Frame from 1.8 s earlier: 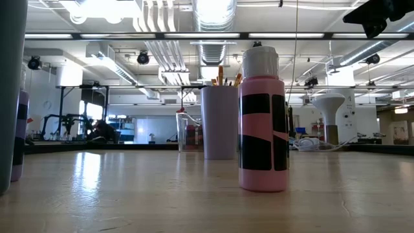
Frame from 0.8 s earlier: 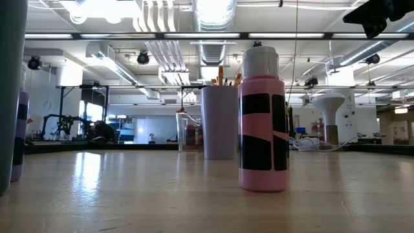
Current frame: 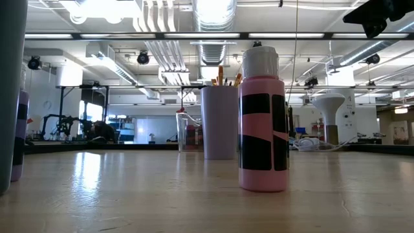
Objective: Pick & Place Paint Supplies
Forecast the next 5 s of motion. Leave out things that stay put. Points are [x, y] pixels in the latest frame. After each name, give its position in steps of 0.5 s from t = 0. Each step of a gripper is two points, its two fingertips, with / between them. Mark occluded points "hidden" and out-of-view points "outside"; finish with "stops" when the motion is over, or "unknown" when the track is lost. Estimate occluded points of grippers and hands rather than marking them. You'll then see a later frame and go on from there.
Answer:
orange paint bottle: hidden hidden hidden hidden [94, 5] [137, 34] [181, 69] [189, 94] [190, 114] [189, 128] [190, 133]
robot's left gripper: outside outside outside outside outside [146, 27]/[150, 22] [176, 61]/[180, 57] [190, 84]/[193, 83] [189, 104]/[193, 104] [189, 121]/[193, 121] [189, 125]/[193, 125]

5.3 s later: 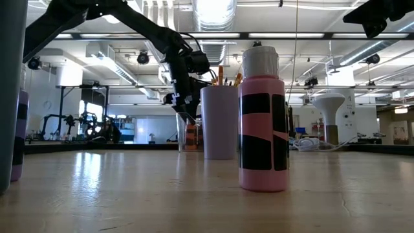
lavender cup of paintbrushes: [221, 121] [221, 121] [221, 121] [221, 121] [221, 121] [221, 121] [221, 121] [221, 121] [221, 121] [222, 121] [230, 121]
robot's left gripper: [190, 124]/[195, 125] [190, 120]/[196, 120] [183, 92]/[189, 92] [198, 65]/[204, 63] [214, 50]/[218, 45] [238, 43]/[241, 37] [250, 63]/[254, 59] [261, 76]/[265, 71] [268, 85]/[272, 77] [272, 103]/[277, 97] [280, 103]/[285, 95]

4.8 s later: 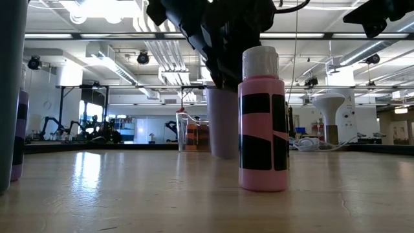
yellow paint bottle: [270, 128] [270, 128] hidden [251, 150] [252, 150] [256, 150] [258, 150] hidden hidden hidden hidden
lavender cup of paintbrushes: [226, 121] [235, 122] stops
robot's left gripper: [279, 103]/[284, 95] [280, 103]/[284, 96] [253, 105]/[257, 107] [246, 108]/[249, 110] [241, 103]/[245, 102] [241, 112]/[254, 110] [239, 133]/[261, 131] [253, 154]/[276, 157] [258, 148]/[283, 149] [262, 161]/[286, 162] [271, 165]/[285, 165]

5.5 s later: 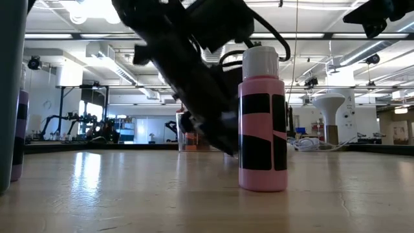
yellow paint bottle: [259, 148] [217, 151] [197, 152] [194, 156] [249, 161] stops
robot's left gripper: [248, 180]/[260, 182] [183, 196]/[187, 199] [150, 213]/[151, 216] [160, 195]/[161, 194] [225, 127]/[229, 114] [245, 103]/[246, 87] [269, 102]/[271, 86] [276, 113]/[280, 95] [170, 118]/[167, 122] [163, 62]/[160, 67] [147, 8]/outside
robot's right gripper: [344, 20]/[344, 20] [344, 20]/[344, 20] [344, 20]/[344, 20] [344, 20]/[344, 20] [344, 20]/[344, 20] [344, 20]/[344, 20] [344, 20]/[344, 20] [344, 20]/[344, 20] [344, 20]/[344, 20] [344, 20]/[344, 20] outside

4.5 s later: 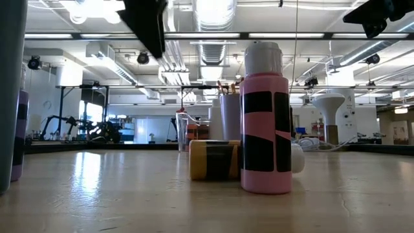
yellow paint bottle: [246, 160] [246, 160] [246, 160] [246, 160] [246, 160] [246, 160] [246, 160] [246, 160] [245, 160] [242, 160] [242, 147]
robot's left gripper: [163, 62]/[160, 67] [147, 8]/outside [109, 20]/[96, 5] [100, 33]/[88, 18] [98, 55]/[85, 45] [98, 59]/[85, 50] [98, 58]/[85, 49] stops
robot's right gripper: [344, 20]/[344, 20] outside [310, 7]/[310, 7] [340, 22]/[340, 22] [337, 61]/[318, 69] [325, 101]/[299, 103] [307, 124]/[284, 125] [305, 120]/[280, 125] [299, 153]/[274, 154] [289, 163]/[271, 163] [281, 163]/[271, 161]

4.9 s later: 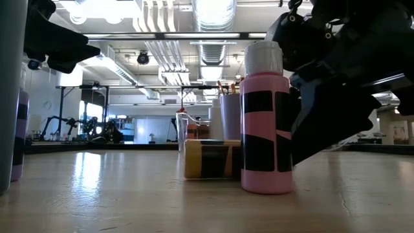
yellow paint bottle: [239, 159] [256, 102] [263, 53] [255, 14] [241, 7] [232, 2] [228, 1] hidden hidden [229, 18] [234, 11]
robot's left gripper: [98, 56]/[85, 46] [98, 54]/[86, 44] [103, 23]/outside outside outside [203, 6]/outside [216, 14]/outside [217, 15]/outside [213, 1]/outside [209, 8]/outside [245, 28]/[246, 19]
robot's right gripper: [278, 163]/[268, 161] [287, 121]/[279, 120] [299, 61]/[291, 61] [277, 21]/[271, 14] [263, 18]/[258, 4] [257, 4]/outside [256, 3]/outside [253, 0]/outside [251, 5]/outside [299, 15]/[289, 4] [319, 6]/[308, 10]

